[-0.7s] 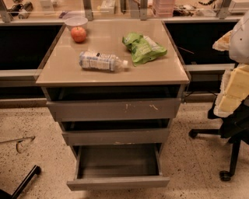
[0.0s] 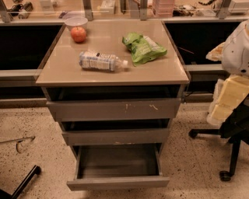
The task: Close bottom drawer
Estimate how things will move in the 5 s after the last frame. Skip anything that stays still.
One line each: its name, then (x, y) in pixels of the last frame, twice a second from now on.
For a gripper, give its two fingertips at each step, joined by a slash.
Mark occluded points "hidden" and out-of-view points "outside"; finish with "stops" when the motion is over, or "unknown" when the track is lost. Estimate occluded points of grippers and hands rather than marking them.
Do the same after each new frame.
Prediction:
robot gripper with yellow fingers: (207, 57)/(211, 121) (193, 81)/(196, 138) (180, 105)/(180, 156) (172, 123)/(171, 167) (162, 138)/(161, 176) (161, 141)/(160, 178) (159, 147)/(157, 184) (153, 163)/(149, 195) (151, 175)/(147, 197) (150, 182)/(147, 197) (146, 187)/(143, 197)

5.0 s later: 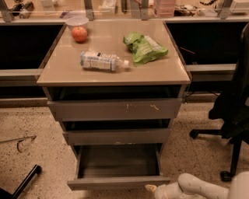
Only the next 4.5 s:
gray bottom drawer: (118, 167) (118, 163) (118, 160) (118, 156) (118, 154) stops
robot gripper with yellow fingers: (146, 187)/(143, 197) (143, 181)/(141, 197) (141, 175)/(139, 197) (138, 168)/(136, 196) (133, 159)/(130, 189) (130, 153)/(126, 183) (130, 153)/(126, 183) (130, 153)/(126, 183) (130, 152)/(126, 183) (127, 153)/(125, 182)

